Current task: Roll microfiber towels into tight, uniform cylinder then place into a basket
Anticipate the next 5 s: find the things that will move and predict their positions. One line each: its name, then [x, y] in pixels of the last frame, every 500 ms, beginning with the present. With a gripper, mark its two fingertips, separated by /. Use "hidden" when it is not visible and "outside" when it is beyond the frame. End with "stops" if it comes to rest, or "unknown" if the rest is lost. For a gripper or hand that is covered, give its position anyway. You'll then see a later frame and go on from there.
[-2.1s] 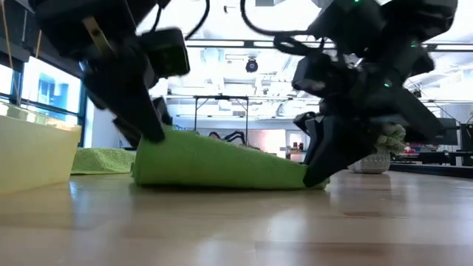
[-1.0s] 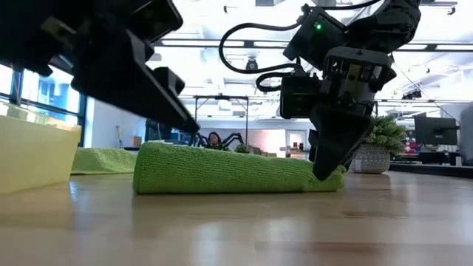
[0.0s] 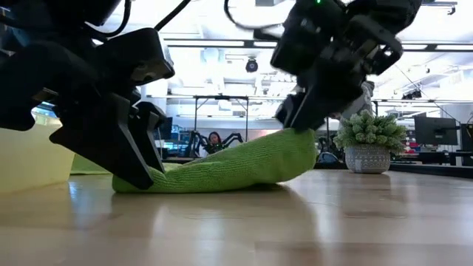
rolled green microfiber towel: [223, 168] [218, 172] [213, 176] [215, 175] [225, 172] [234, 170] [236, 171] [236, 173] [228, 173] [218, 173] [212, 172]
robot's left gripper: [153, 180]/[140, 183] [154, 180]/[142, 183] [159, 179]/[148, 181] [167, 169]/[155, 172] [176, 123]/[168, 125] [173, 117]/[166, 120] [174, 143]/[164, 153] [173, 163]/[171, 166] [149, 168]/[149, 168] [151, 160]/[151, 159] [135, 172]/[135, 172]
robot's right gripper: [293, 130]/[282, 140] [322, 135]/[295, 133] [294, 186]/[277, 172] [289, 194]/[284, 189] [299, 202]/[299, 202] [310, 184]/[310, 185] [305, 183]/[305, 184] [302, 182]/[302, 183] [302, 181]/[302, 183] [293, 183]/[292, 184] [305, 130]/[285, 139]

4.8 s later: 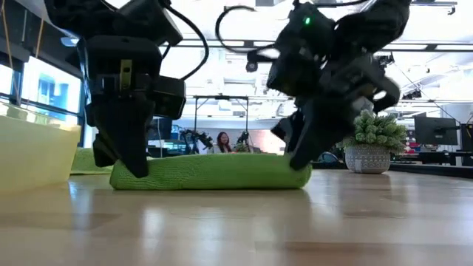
rolled green microfiber towel: [213, 173] [210, 172] [207, 170] [204, 169] [202, 167] [200, 165] [208, 166] [214, 167] stops
robot's left gripper: [136, 171]/[136, 171] [135, 172]/[135, 172] [137, 172]/[137, 172] [141, 170]/[141, 169] [144, 160]/[144, 159] [136, 126]/[134, 119] [122, 124]/[111, 108] [190, 106]/[185, 97] [156, 156]/[146, 150] [144, 169]/[135, 168] [145, 184]/[136, 186]
robot's right gripper: [292, 169]/[284, 172] [314, 151]/[284, 142] [288, 168]/[273, 157] [281, 175]/[264, 162] [282, 197]/[272, 188] [282, 197]/[281, 196] [298, 198]/[298, 198] [298, 189]/[297, 190] [296, 189]/[296, 190] [288, 180]/[285, 187] [282, 112]/[272, 114]

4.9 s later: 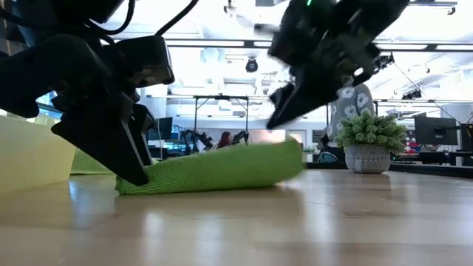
rolled green microfiber towel: [214, 169] [217, 170] [217, 170] [216, 171] [215, 173] [214, 174] [217, 174] [211, 168] [225, 166] [230, 168] [232, 172]
robot's left gripper: [145, 184]/[137, 186] [150, 183]/[142, 185] [150, 183]/[142, 185] [151, 182]/[143, 185] [153, 182]/[145, 183] [154, 181]/[146, 183] [165, 169]/[156, 169] [163, 126]/[156, 126] [182, 110]/[180, 111] [180, 144]/[174, 148] [165, 168]/[161, 170]
robot's right gripper: [277, 125]/[268, 129] [286, 139]/[277, 132] [291, 149]/[273, 138] [300, 157]/[277, 142] [288, 183]/[272, 161] [288, 187]/[272, 164] [290, 191]/[288, 189] [289, 200]/[289, 200] [296, 186]/[296, 186] [292, 181]/[292, 182] [290, 180]/[291, 182]

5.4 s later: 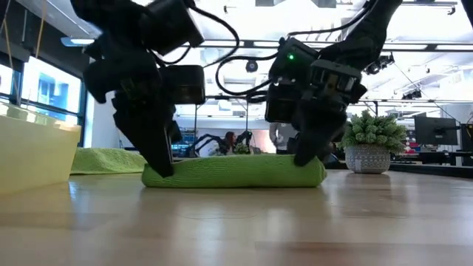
rolled green microfiber towel: [234, 172] [226, 167] [224, 167] [226, 166] [229, 165] [231, 164] [234, 165] stops
robot's left gripper: [159, 179]/[159, 179] [156, 170]/[156, 169] [161, 169]/[161, 168] [161, 170]/[161, 169] [162, 166]/[162, 165] [181, 143]/[180, 135] [211, 110]/[206, 102] [235, 130]/[232, 129] [240, 170]/[241, 174] [243, 170]/[245, 172] [239, 174]/[241, 176]
robot's right gripper: [299, 167]/[295, 180] [295, 145]/[283, 142] [279, 146]/[267, 138] [268, 163]/[257, 151] [276, 175]/[263, 165] [290, 185]/[284, 181] [288, 183]/[286, 182] [285, 182]/[283, 180] stops

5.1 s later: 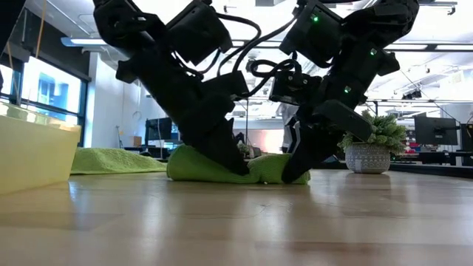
rolled green microfiber towel: [236, 167] [236, 167] [236, 168] [236, 168] [236, 168] [236, 168] [235, 168] [165, 84] [93, 23] [26, 50] hidden
robot's left gripper: [238, 174]/[241, 176] [238, 159]/[242, 163] [233, 169]/[236, 177] [233, 173]/[234, 175] [233, 172]/[234, 173] [233, 172]/[234, 173] [225, 180]/[225, 181] [221, 90]/[221, 88] [86, 13]/[83, 5] outside outside
robot's right gripper: [283, 181]/[281, 179] [282, 180]/[280, 179] [282, 180]/[280, 178] [282, 180]/[280, 178] [278, 177]/[277, 176] [277, 177]/[277, 176] [326, 141]/[320, 146] [338, 75]/[334, 87] [346, 74]/[341, 86] [352, 73]/[347, 86] [353, 70]/[348, 83]

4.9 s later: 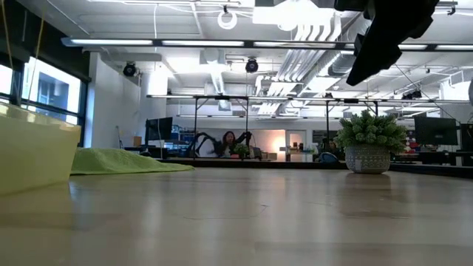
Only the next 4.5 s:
pale yellow plastic basket: [30, 149] [30, 149] [50, 149] [71, 149] [75, 149] [75, 149] [82, 150] [86, 150] stops
robot's left gripper: outside outside [42, 126]/[51, 122] [75, 156]/[83, 152] [78, 157]/[87, 153] [62, 154]/[73, 149] [86, 147]/[95, 141] [97, 142]/[110, 132] stops

